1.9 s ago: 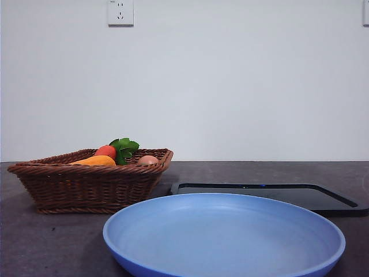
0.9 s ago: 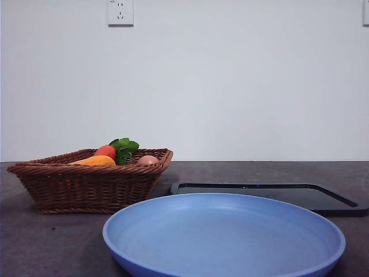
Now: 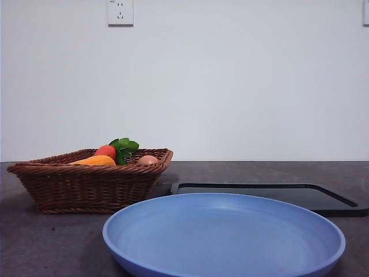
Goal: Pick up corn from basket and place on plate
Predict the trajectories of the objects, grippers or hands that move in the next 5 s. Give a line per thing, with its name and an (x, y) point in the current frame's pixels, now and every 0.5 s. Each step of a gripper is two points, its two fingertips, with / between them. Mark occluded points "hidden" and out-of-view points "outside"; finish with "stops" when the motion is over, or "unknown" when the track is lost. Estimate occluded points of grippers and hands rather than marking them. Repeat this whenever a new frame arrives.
blue plate: (224, 239) (224, 239) (224, 239) (224, 239) (236, 247) (254, 148) (263, 101) (264, 99) (265, 101) (265, 102) (266, 111)
left gripper: outside outside outside outside outside (20, 92)/(62, 77) (65, 131)/(102, 135) (73, 154)/(107, 163) (74, 161)/(106, 168) (73, 166)/(102, 171) (75, 163)/(99, 168)
right gripper: outside (353, 84)/(368, 108) (293, 165)/(329, 188) (287, 218)/(302, 224) (304, 226)/(311, 231) (323, 128)/(331, 135) (338, 92)/(345, 100) (339, 89)/(346, 97) (339, 91)/(347, 99) (339, 93)/(347, 101) (340, 98)/(347, 106)

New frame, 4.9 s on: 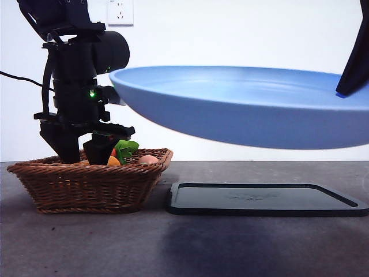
blue plate: (266, 107) (263, 129) (245, 148) (222, 155) (226, 149) (234, 144) (253, 155) (257, 181) (260, 187) stops
orange corn cob: (93, 166) (90, 146) (116, 113) (183, 102) (216, 135) (232, 134) (261, 150) (264, 175) (266, 180) stops
left gripper: (75, 168)/(99, 173) (77, 142)/(102, 150) (101, 108)/(133, 112) (161, 98)/(203, 97) (196, 125)/(242, 120) (203, 96)/(247, 73) (207, 52)/(246, 17) (207, 38)/(244, 0) (207, 38)/(244, 0) (207, 36)/(239, 4) (220, 24)/(234, 0)
right gripper: (340, 95)/(348, 103) (337, 109)/(344, 117) (318, 129)/(325, 136) (291, 145)/(297, 149) (294, 141)/(299, 145) (301, 139)/(306, 143) (314, 149)/(318, 153) (312, 178)/(316, 181) (315, 159)/(333, 169) (339, 48)/(360, 67) outside

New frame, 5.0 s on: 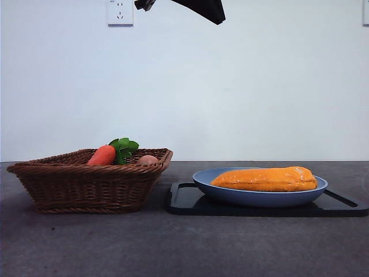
left gripper: (221, 23)/(234, 0) (222, 22)/(235, 0) (234, 14)/(243, 0) outside outside outside outside outside outside outside outside
right gripper: outside outside outside outside outside (362, 7)/(368, 13) (357, 4)/(365, 10) stops

